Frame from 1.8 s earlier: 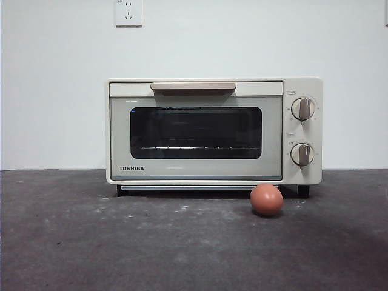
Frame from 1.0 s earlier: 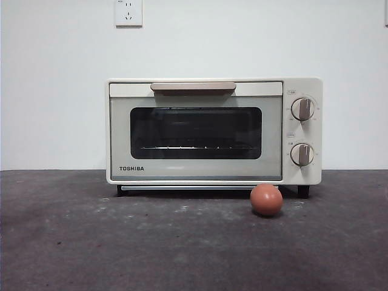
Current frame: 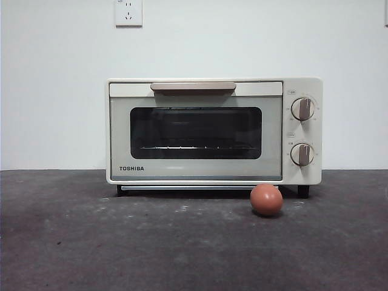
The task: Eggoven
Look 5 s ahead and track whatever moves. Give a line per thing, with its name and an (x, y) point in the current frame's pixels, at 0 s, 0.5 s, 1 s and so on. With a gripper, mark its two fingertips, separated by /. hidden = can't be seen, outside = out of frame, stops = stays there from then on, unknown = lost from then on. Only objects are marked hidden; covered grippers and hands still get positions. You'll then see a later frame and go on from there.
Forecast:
brown egg: (266, 199) (266, 199) (266, 199) (266, 200) (267, 186) (282, 114) (327, 24) (348, 2) hidden hidden hidden
left gripper: outside outside outside outside outside (37, 22)/(39, 18) (135, 38)/(138, 35) (170, 65)/(173, 62) (179, 78)/(182, 75) (190, 83)/(193, 80) (211, 97)/(214, 94)
right gripper: outside outside (253, 172)/(294, 178) (244, 201)/(283, 203) (248, 191)/(282, 190) (261, 118)/(298, 120) (294, 34)/(339, 42) outside outside outside outside

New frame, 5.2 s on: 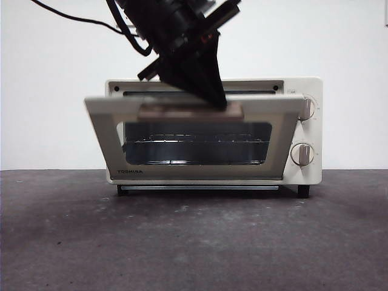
brown egg: hidden hidden (273, 75) (245, 130) (239, 142) (240, 142) stops
oven door with window and handle: (195, 136) (193, 194) stops
left gripper: (222, 110)/(226, 107) (179, 89)/(184, 86) (96, 21)/(100, 17) (28, 46)/(33, 41) (26, 48)/(31, 43) (27, 48)/(32, 42) (27, 48)/(32, 42) (27, 48)/(32, 42) (50, 84)/(54, 80) (73, 179)/(76, 175) (90, 209)/(93, 204)
right gripper: outside outside (252, 76)/(290, 83) (227, 131)/(258, 134) (222, 143)/(252, 144) (223, 142)/(253, 144) (223, 140)/(255, 143) (226, 121)/(255, 126) (258, 28)/(288, 41) outside outside

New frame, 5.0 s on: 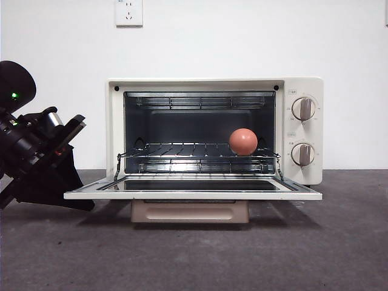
brown egg: (243, 142) (239, 135) stops
oven door with window and handle: (193, 193) (196, 148) (196, 130) stops
left gripper: (90, 210)/(94, 205) (110, 144)/(112, 139) (118, 103)/(119, 100) (94, 70)/(96, 66) outside outside outside outside outside outside outside

